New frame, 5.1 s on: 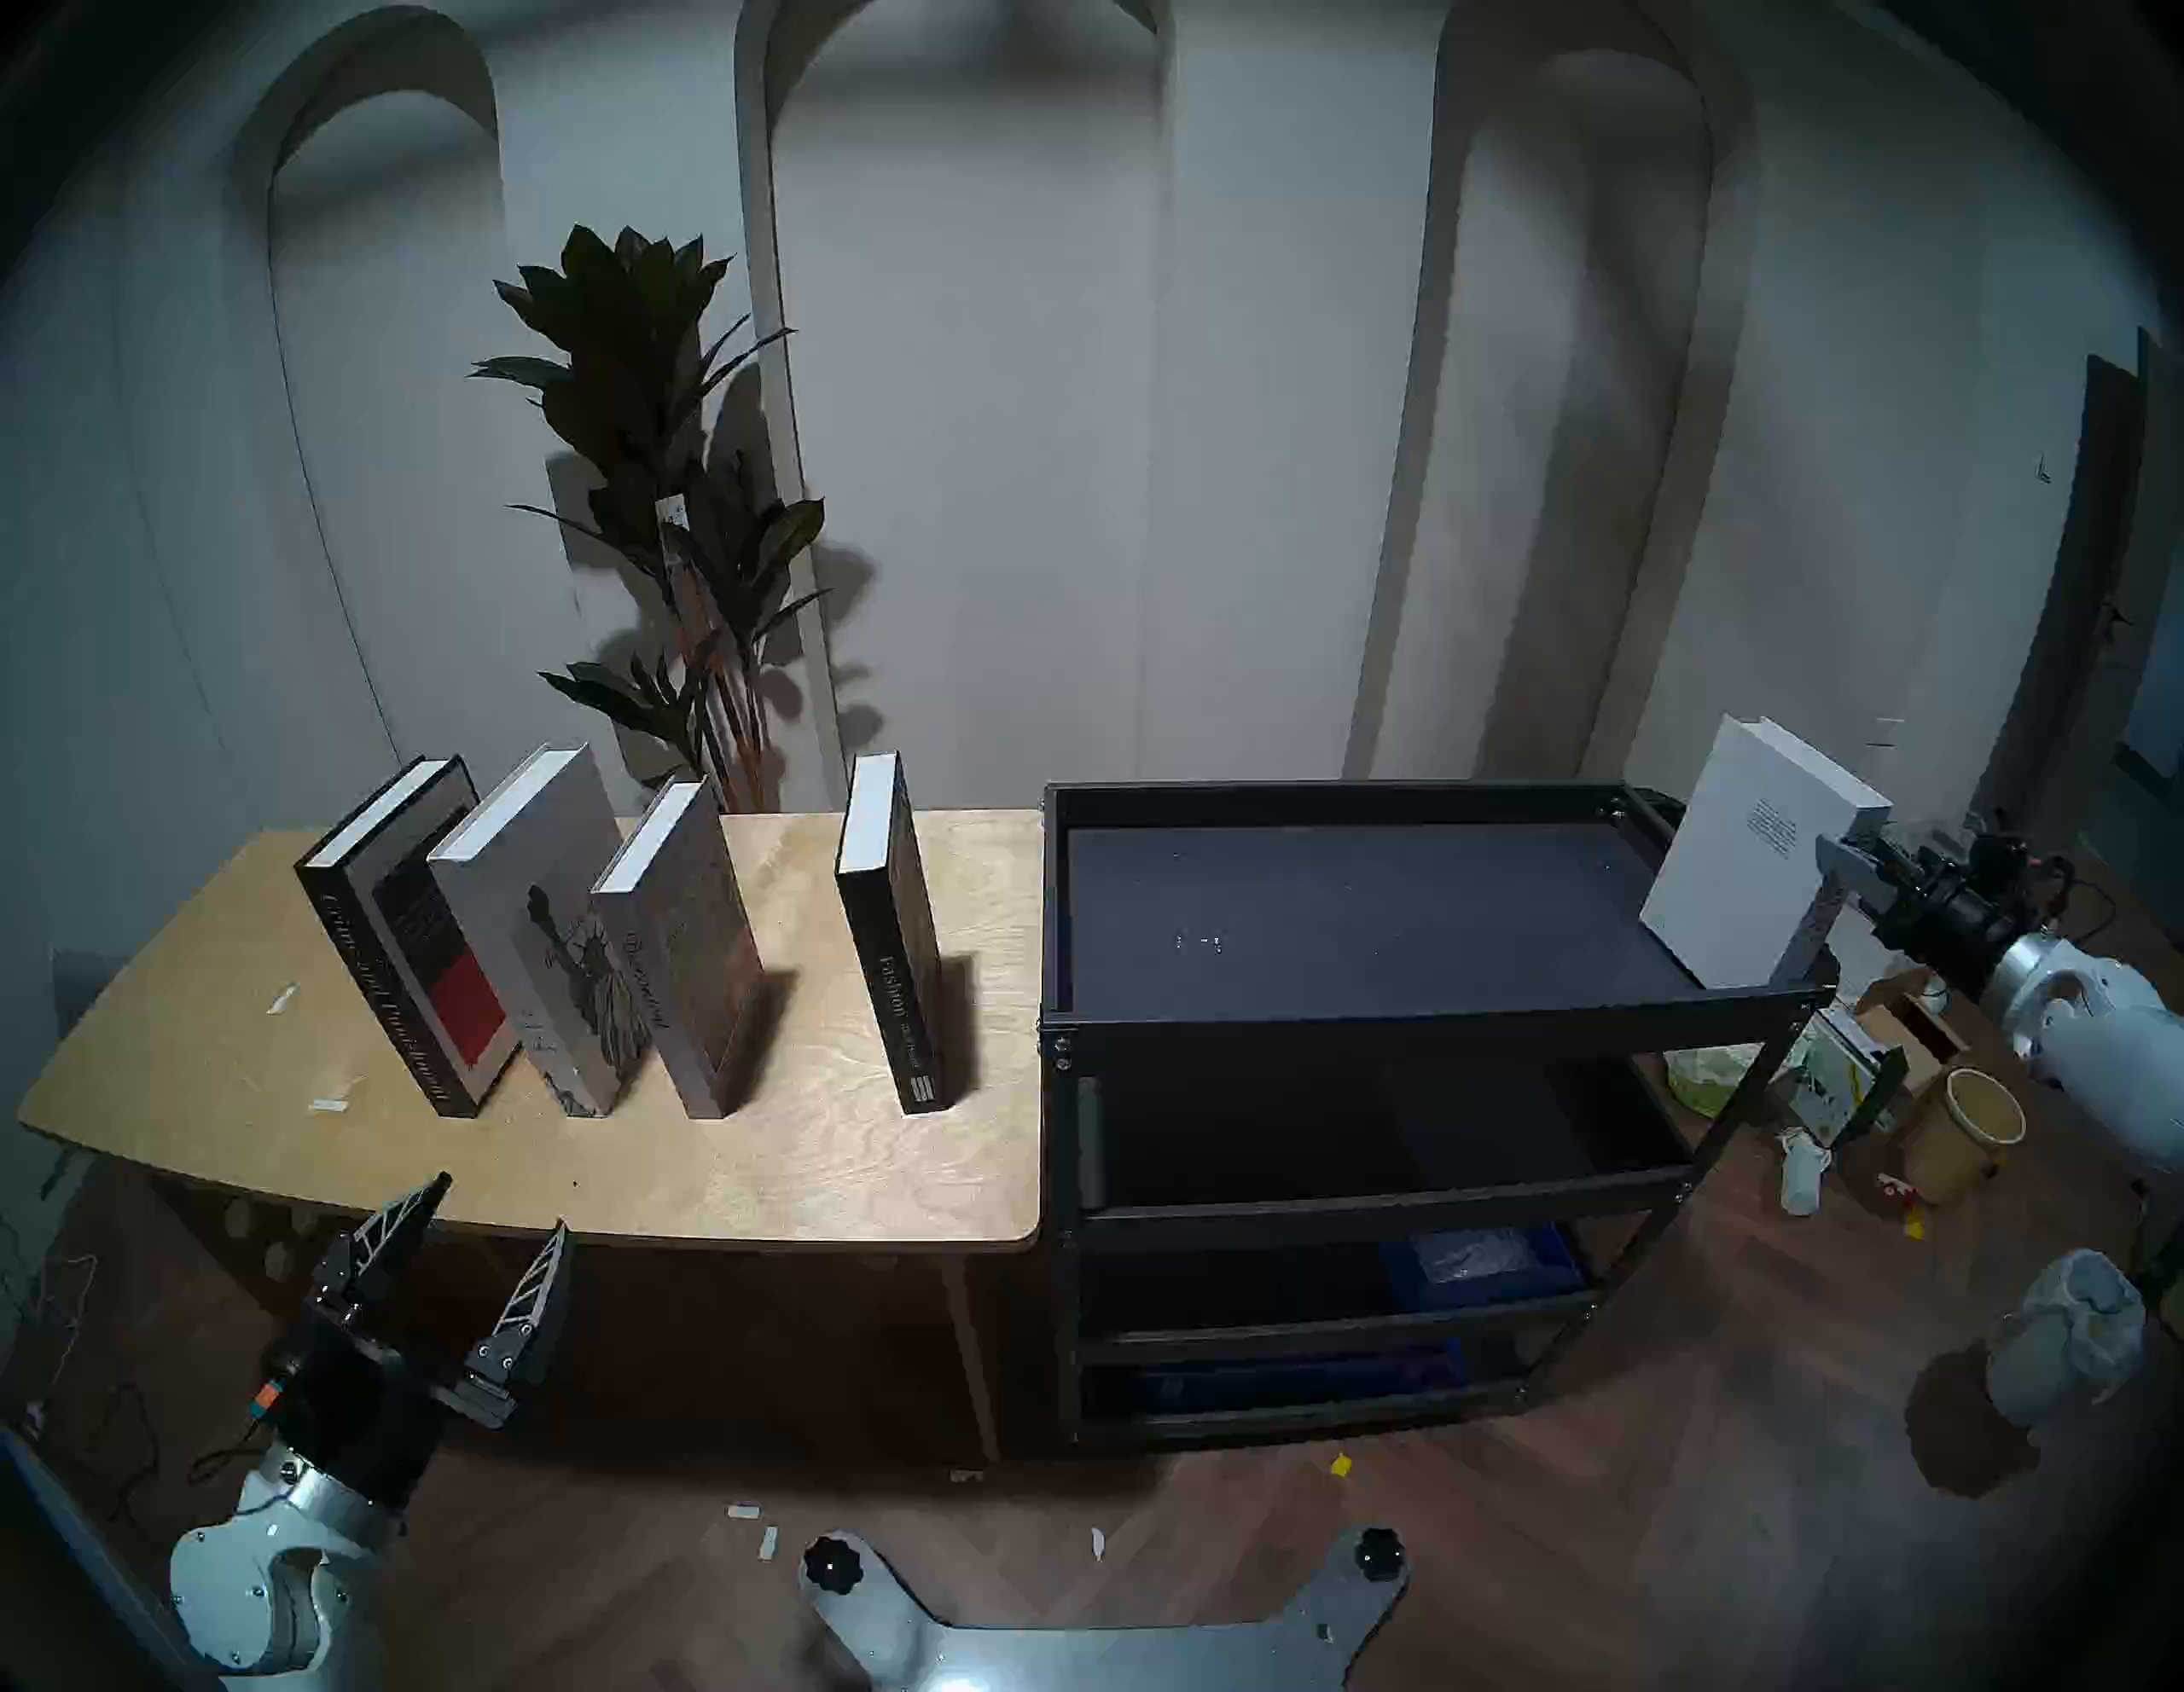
robot's right gripper: (1831, 827)/(1813, 833) (1868, 862)/(1850, 868) (1814, 811)/(1794, 817) (1796, 795)/(1774, 799) (1835, 844)/(1814, 847) (1847, 846)/(1824, 850) (1839, 835)/(1808, 841) (1840, 822)/(1780, 834) (1884, 753)/(1814, 761) (1896, 632)/(1828, 644) (1716, 727)/(1657, 762)

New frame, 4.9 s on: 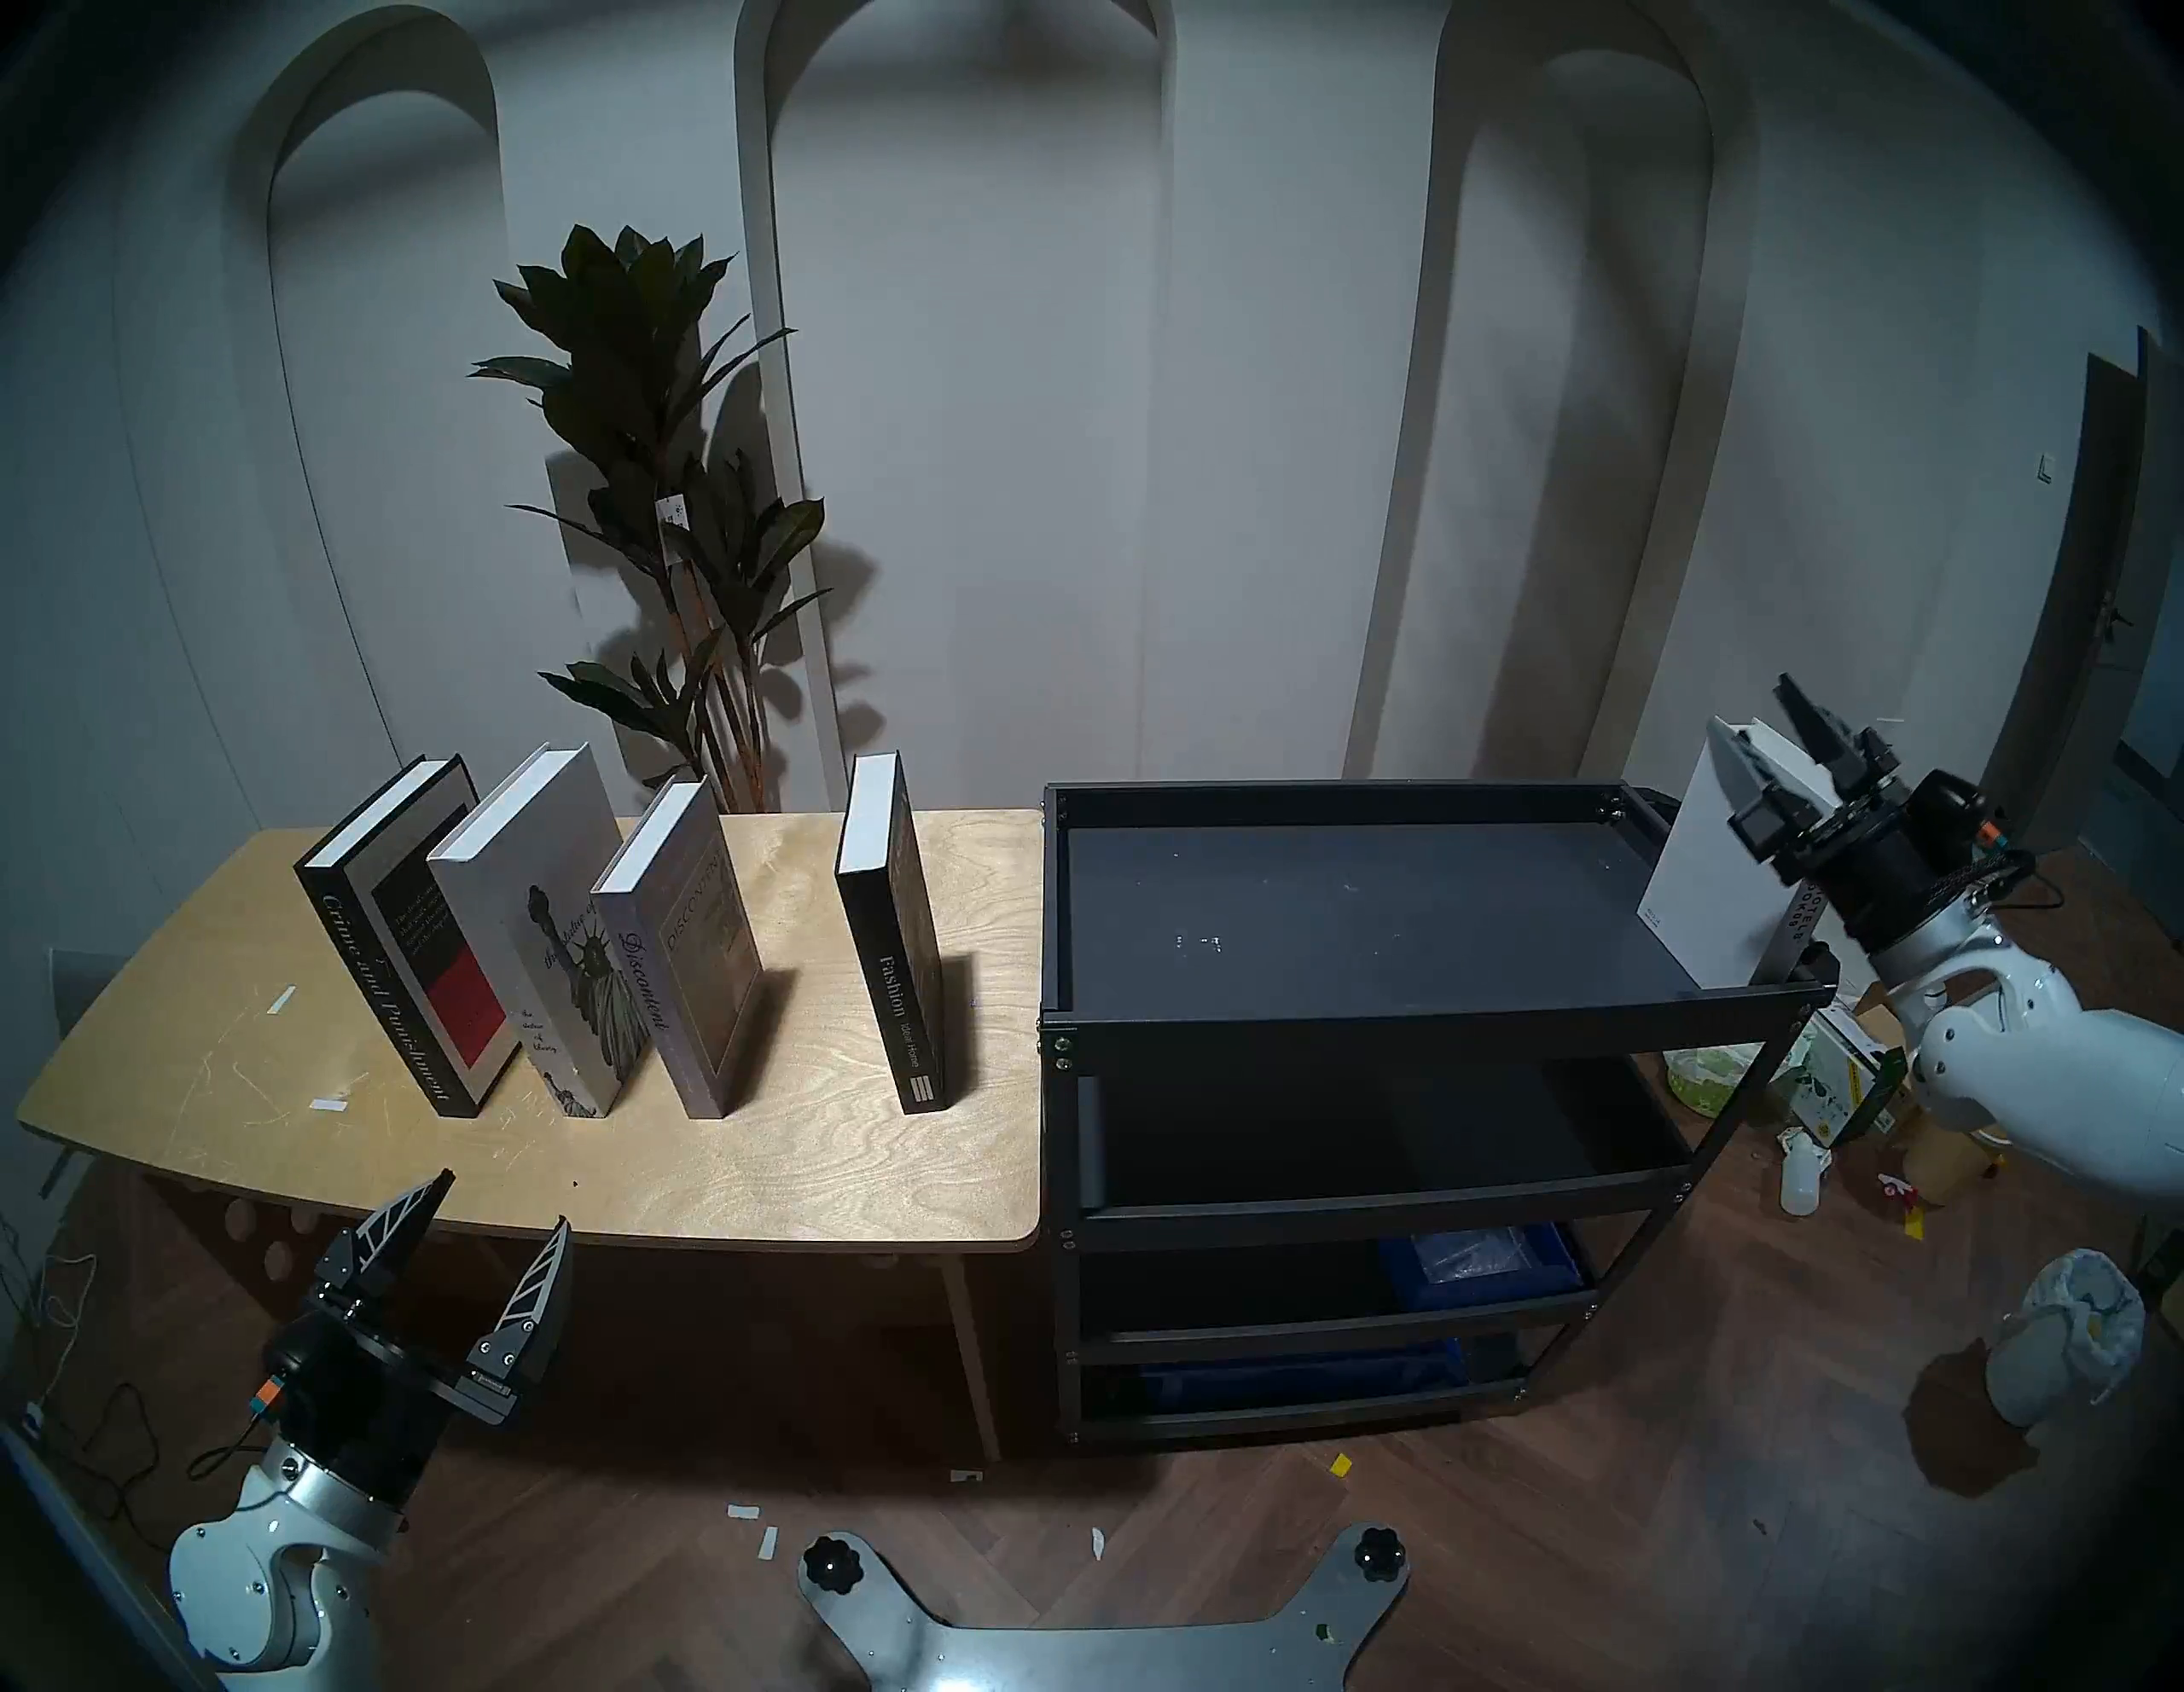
lavender book: (682, 945) (682, 945) (682, 945) (682, 945) (682, 945) (682, 945) (682, 945) (682, 945) (678, 944) (674, 929) (682, 880)
robot's left gripper: (444, 1189)/(553, 1233) (493, 1119)/(604, 1173) (572, 1028)/(683, 1088) (588, 990)/(704, 1042) (564, 981)/(680, 1011) (563, 970)/(675, 987) (527, 928)/(639, 941) (544, 910)/(653, 916) (569, 910)/(672, 904) (604, 890)/(653, 887) (612, 789)/(641, 789)
robot's right gripper: (1771, 678)/(1707, 707) (1569, 896)/(1524, 940) (1494, 1005)/(1457, 1045) (1497, 1023)/(1453, 1047) (1498, 1021)/(1448, 1041) (1503, 1007)/(1446, 1027) (1517, 1002)/(1453, 1023) (1527, 1004)/(1455, 1028) (1545, 1008)/(1464, 1032) (1566, 1008)/(1475, 1033) (1571, 1015)/(1475, 1040)

